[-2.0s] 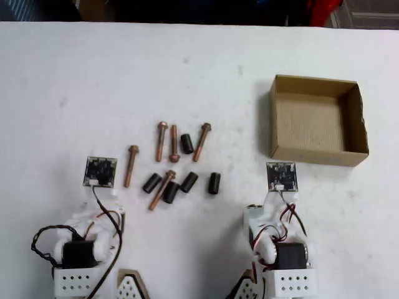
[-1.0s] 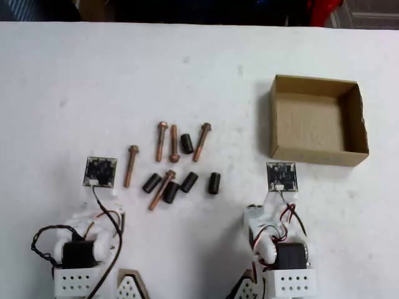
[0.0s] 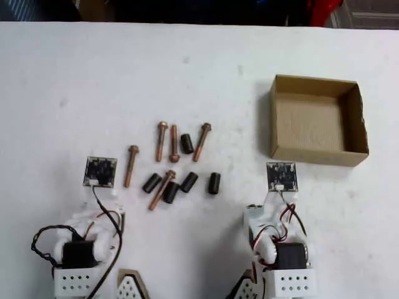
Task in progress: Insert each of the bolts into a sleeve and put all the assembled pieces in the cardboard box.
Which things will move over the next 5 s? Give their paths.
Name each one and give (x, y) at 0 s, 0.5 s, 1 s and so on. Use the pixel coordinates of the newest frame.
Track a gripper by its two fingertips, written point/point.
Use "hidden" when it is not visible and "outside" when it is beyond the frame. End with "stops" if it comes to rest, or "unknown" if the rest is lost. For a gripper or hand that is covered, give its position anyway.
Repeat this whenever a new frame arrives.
right gripper: (253, 208)/(259, 207) (253, 208)/(259, 207) (253, 208)/(259, 207) (253, 208)/(259, 207) (253, 208)/(259, 207) (251, 204)/(256, 204) (249, 200)/(255, 199) (255, 203)/(261, 201) (261, 206)/(266, 203) stops

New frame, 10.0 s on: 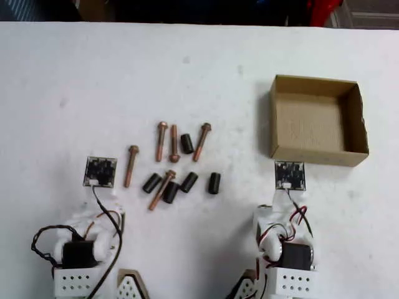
right gripper: (263, 207)/(269, 207) (263, 207)/(269, 207) (261, 200)/(267, 200) (257, 200)/(264, 196) (265, 197)/(284, 177) (247, 193)/(268, 175) (228, 189)/(252, 174) (210, 185)/(236, 172) (207, 183)/(229, 174) (211, 184)/(225, 179) (226, 170)/(238, 166)

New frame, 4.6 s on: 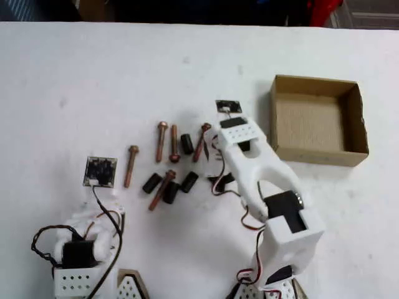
black sleeve: (219, 183) hidden hidden hidden (243, 169) hidden (239, 169) stops
copper bolt: (131, 166) (131, 166) (131, 166) (131, 166) (131, 166) (131, 166) (131, 166) (131, 166) (132, 166) (140, 168) (143, 168)
left gripper: (113, 208)/(118, 209) (113, 208)/(118, 209) (113, 208)/(118, 209) (113, 208)/(118, 208) (112, 205)/(117, 206) (106, 196)/(111, 197) (102, 181)/(107, 183) (115, 166)/(121, 168) (119, 156)/(127, 159) (126, 151)/(141, 156) (133, 151)/(151, 158)
right gripper: (212, 184)/(224, 180) (231, 165)/(243, 160) (244, 154)/(256, 148) (239, 164)/(252, 158) (236, 171)/(247, 165) (233, 173)/(245, 166) (232, 172)/(244, 165) (232, 168)/(244, 163) stops

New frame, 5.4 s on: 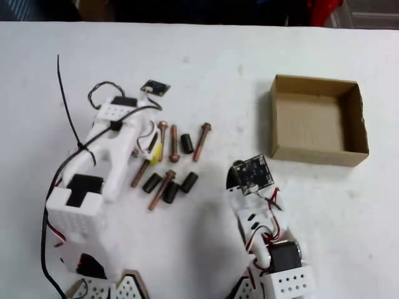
black sleeve: (239, 168) (239, 168) (239, 168) (222, 171) (207, 168) (203, 154) (198, 154) (198, 162) (198, 165) (196, 158) (192, 156)
copper bolt: (143, 168) (135, 161) (134, 172) (134, 167) (129, 166) (121, 179) (125, 170) (136, 138) (149, 113) (158, 107) (173, 120)
left gripper: (135, 158)/(152, 165) (133, 152)/(144, 156) (134, 162)/(142, 166) (133, 160)/(140, 164) (129, 158)/(136, 162) (124, 166)/(132, 169) (127, 153)/(136, 156) (135, 126)/(146, 128) (146, 106)/(157, 108) (154, 102)/(167, 105) (169, 113)/(182, 118)
right gripper: (232, 168)/(244, 163) (232, 168)/(244, 163) (232, 168)/(244, 163) (214, 171)/(225, 164) (199, 167)/(209, 159) (194, 152)/(206, 145) (190, 155)/(204, 148) (190, 161)/(204, 155) (190, 163)/(203, 156) (188, 155)/(202, 149) (184, 154)/(198, 147)

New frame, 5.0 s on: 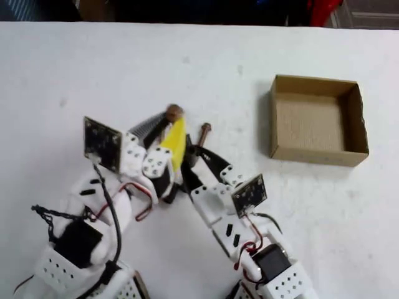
black sleeve: (192, 156) (191, 159) (191, 159) (191, 159) (191, 160) (191, 160) (191, 161) (190, 162) (190, 163) stops
copper bolt: (173, 120) (183, 125) (183, 125) (181, 123) (180, 124) (184, 128) (186, 135) (184, 144) (185, 151) (187, 157) (190, 162)
left gripper: (169, 113)/(182, 118) (178, 119)/(192, 123) (178, 119)/(192, 123) (177, 117)/(191, 121) (176, 117)/(189, 121) (180, 122)/(193, 126) (183, 129)/(196, 134) (179, 139)/(192, 144) (180, 146)/(193, 151) (169, 139)/(192, 145) (153, 128)/(189, 136)
right gripper: (184, 154)/(198, 147) (183, 158)/(196, 149) (183, 158)/(196, 149) (183, 158)/(196, 149) (183, 158)/(196, 150) (183, 158)/(197, 150) (183, 159)/(197, 151) (182, 160)/(196, 152) (183, 162)/(197, 153) (182, 163)/(197, 154) (182, 165)/(198, 155)

